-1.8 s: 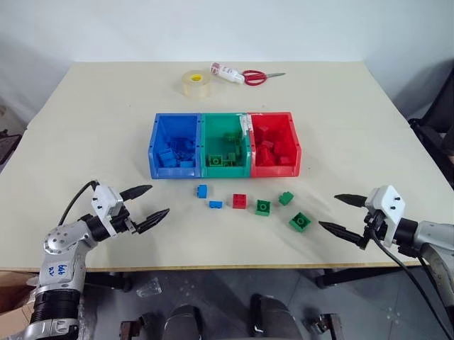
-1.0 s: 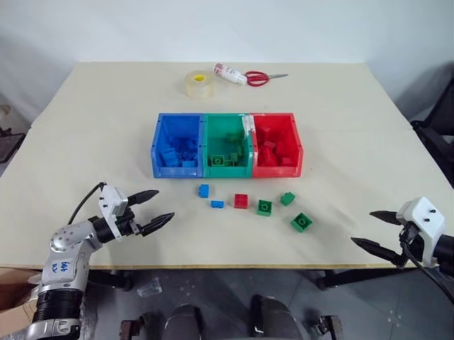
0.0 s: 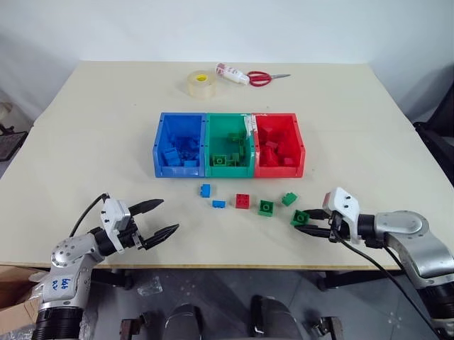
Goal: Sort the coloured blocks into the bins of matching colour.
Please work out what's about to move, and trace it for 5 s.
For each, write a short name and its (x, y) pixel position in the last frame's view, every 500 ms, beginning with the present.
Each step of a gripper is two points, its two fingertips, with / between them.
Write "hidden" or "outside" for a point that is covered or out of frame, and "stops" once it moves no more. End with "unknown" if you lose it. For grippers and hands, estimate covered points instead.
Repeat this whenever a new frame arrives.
green square block: (300, 219) (260, 183) (221, 148) (217, 152) (217, 152) (218, 152) (216, 152) (217, 151) stops
small green block: (289, 199) (288, 199) (286, 198) (284, 198) (284, 198) (284, 198) (281, 175) (237, 155) (209, 142) stops
left gripper: (164, 200)/(179, 225) (168, 197)/(184, 221) (172, 194)/(189, 217) (177, 194)/(192, 217) (176, 195)/(191, 218) (173, 197)/(190, 220) (172, 198)/(182, 227) (173, 195)/(182, 226) (177, 195)/(184, 228) (182, 200)/(187, 232) (183, 202)/(189, 235)
right gripper: (302, 212)/(294, 227) (274, 172)/(262, 193) (245, 133)/(230, 160) (301, 182)/(285, 209) (303, 193)/(289, 217) (280, 191)/(273, 203) (277, 169)/(270, 181) (250, 142)/(236, 163) (262, 151)/(246, 178) (313, 193)/(299, 221) (285, 194)/(276, 218)

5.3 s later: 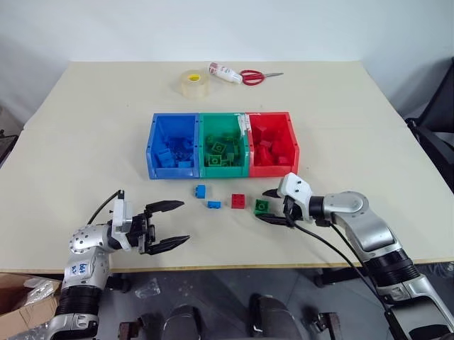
green square block: (261, 208) (253, 168) (210, 144) (210, 145) (209, 145) (211, 144) stops
red square block: (238, 201) (236, 201) (237, 201) (237, 201) (236, 201) (237, 200) (243, 182) (257, 153) (273, 135) stops
right gripper: (262, 193)/(255, 215) (252, 161)/(245, 176) (233, 123)/(218, 149) (272, 168)/(259, 196) (297, 195)/(285, 222) (248, 186)/(239, 209) (246, 174)/(240, 188) (262, 149)/(253, 167) (278, 141)/(263, 169) (303, 197)/(295, 227) (256, 194)/(251, 225)

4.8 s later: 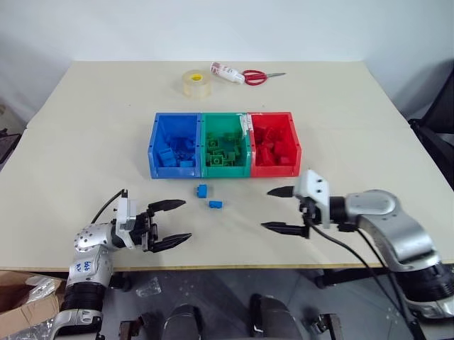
narrow blue block: (216, 204) (217, 204) (217, 204) (218, 204) (209, 189) (195, 165) (180, 141) (179, 144) (181, 143) (180, 144) (185, 143)
left gripper: (186, 202)/(192, 234) (180, 208)/(189, 241) (208, 193)/(219, 224) (217, 188)/(227, 215) (210, 177)/(219, 194) (195, 152)/(205, 165) (179, 128)/(192, 137) (166, 156)/(182, 179) (148, 199)/(160, 227) (187, 196)/(199, 220) (203, 191)/(210, 202)
right gripper: (267, 193)/(260, 224) (241, 196)/(237, 226) (268, 197)/(264, 228) (288, 196)/(280, 227) (293, 190)/(283, 220) (294, 184)/(284, 213) (296, 177)/(284, 206) (295, 179)/(286, 208) (298, 181)/(289, 211) (298, 178)/(289, 208) (304, 183)/(293, 212)

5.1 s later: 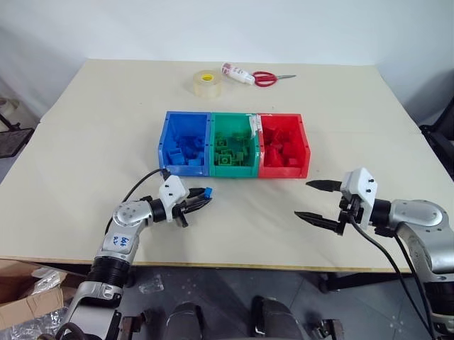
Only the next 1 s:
small blue block: (208, 193) (190, 128) (192, 137)
left gripper: (206, 190)/(212, 198) (185, 127)/(196, 135) (177, 121)/(200, 140)

